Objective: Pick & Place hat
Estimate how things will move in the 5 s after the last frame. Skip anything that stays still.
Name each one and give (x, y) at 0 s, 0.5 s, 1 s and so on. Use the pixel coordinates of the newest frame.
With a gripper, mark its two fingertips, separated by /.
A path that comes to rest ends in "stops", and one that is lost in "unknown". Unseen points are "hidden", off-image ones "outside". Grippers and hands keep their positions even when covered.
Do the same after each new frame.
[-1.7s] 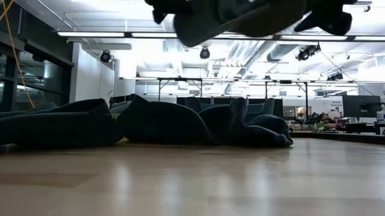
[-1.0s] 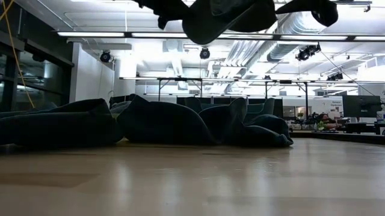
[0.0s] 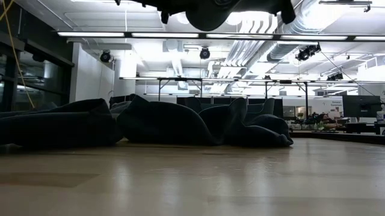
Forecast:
gray sock: (214, 5) (214, 5) (214, 5) (215, 6) (218, 10) (225, 17) (224, 24) (223, 30) (221, 29) (218, 29) (217, 28)
robot's left gripper: (197, 6)/(197, 6) (196, 6)/(197, 6) (197, 6)/(197, 6) (197, 6)/(197, 5) (186, 7)/outside outside outside (179, 4)/outside (195, 17)/outside (203, 22)/(203, 5) (202, 21)/(200, 4)
robot's right gripper: outside/(243, 9) outside/(245, 3) outside/(246, 0) outside (244, 0)/(244, 1) outside (242, 2)/(243, 1) (230, 17)/(231, 17) (226, 15)/(226, 14) (224, 17)/(224, 16) (223, 13)/(223, 12)

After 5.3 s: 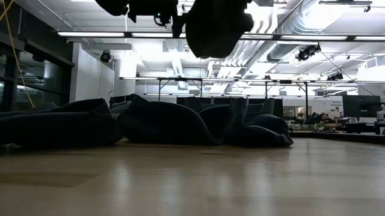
gray sock: (215, 27) (213, 30) (211, 31) (210, 32) (211, 34) (199, 36) (181, 41) (169, 50) (158, 65) (148, 78) (150, 87)
robot's left gripper: (201, 15)/outside (203, 17)/(201, 1) (202, 16)/(200, 2) (202, 12)/(202, 10) (203, 14)/(203, 13) (199, 13)/(199, 11) (186, 12)/(186, 11) (174, 35)/(174, 34) (157, 55)/(157, 54) (157, 63)/(158, 61) (164, 71)/(164, 70)
robot's right gripper: (223, 15)/(223, 14) (222, 15)/(222, 14) (220, 18)/(220, 18) (218, 18)/(218, 17) (221, 20)/(222, 15) (221, 5)/outside outside outside outside outside outside

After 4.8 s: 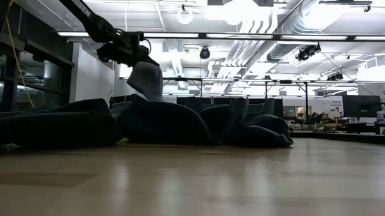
gray sock: (148, 85) (152, 92) (148, 100) (145, 100) (144, 99) (143, 99) (143, 100) (144, 101) stops
robot's left gripper: (160, 67)/(160, 66) (167, 77)/(167, 76) (157, 93)/(158, 92) (151, 99)/(151, 98) (147, 93)/(148, 92) (150, 85)/(151, 84) (151, 79)/(152, 78) (155, 89)/(155, 88) (151, 100)/(151, 100) (147, 102)/(147, 102) (147, 103)/(151, 101)
robot's right gripper: outside outside outside outside outside (217, 2)/(225, 5) (218, 3)/(226, 6) (216, 4)/(224, 6) (216, 8)/(224, 11) (217, 9)/(224, 12) (217, 11)/(224, 14)

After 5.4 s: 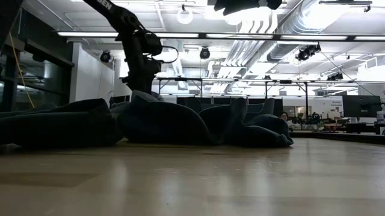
robot's left gripper: (142, 100)/(149, 98) (137, 83)/(146, 79) (149, 76)/(150, 76) (144, 91)/(144, 91) (138, 108)/(138, 108) (141, 116)/(141, 116) (139, 114)/(139, 114) (146, 96)/(146, 96) (142, 61)/(142, 61) (125, 61)/(125, 61) (113, 66)/(113, 66)
robot's right gripper: (216, 11)/(223, 14) (216, 14)/(223, 17) (219, 20)/(225, 23) (222, 27)/(228, 30) (223, 27)/(229, 30) (223, 27)/(229, 31) (223, 27)/(229, 31) (223, 28)/(229, 31) (230, 36)/(236, 39) (245, 54)/(250, 58) (240, 51)/(242, 59)

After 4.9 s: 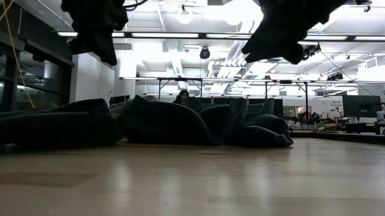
dark gray sock: (57, 125) (57, 125) (57, 125) (57, 125) (57, 125) (55, 127) (50, 122) (66, 79) (115, 26) (145, 8) (170, 3)
dark blue sock: (165, 122) (165, 122) (165, 122) (165, 122) (165, 122) (165, 122) (165, 122) (172, 117) (169, 119) (163, 124) (163, 124)
robot's left gripper: (115, 65)/(115, 65) (115, 66)/(115, 66) (82, 79)/(84, 77) (40, 89)/(58, 88) (25, 117)/(48, 115) (23, 129)/(43, 126) (30, 124)/(31, 124) (64, 62)/(65, 62) (103, 11)/(104, 11) outside outside
robot's right gripper: (243, 52)/(246, 60) (226, 59)/(227, 65) (223, 68)/(224, 73) (224, 69)/(225, 74) (224, 69)/(225, 74) (227, 71)/(227, 77) (227, 70)/(228, 77) (230, 67)/(230, 76) (225, 61)/(226, 71) (211, 22)/(213, 34) outside

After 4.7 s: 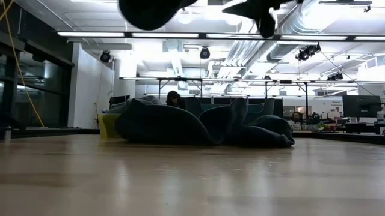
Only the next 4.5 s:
dark gray sock: (153, 6) (182, 2) hidden hidden hidden hidden hidden hidden hidden hidden
robot's right gripper: outside/(221, 10) outside outside outside outside outside outside outside outside outside

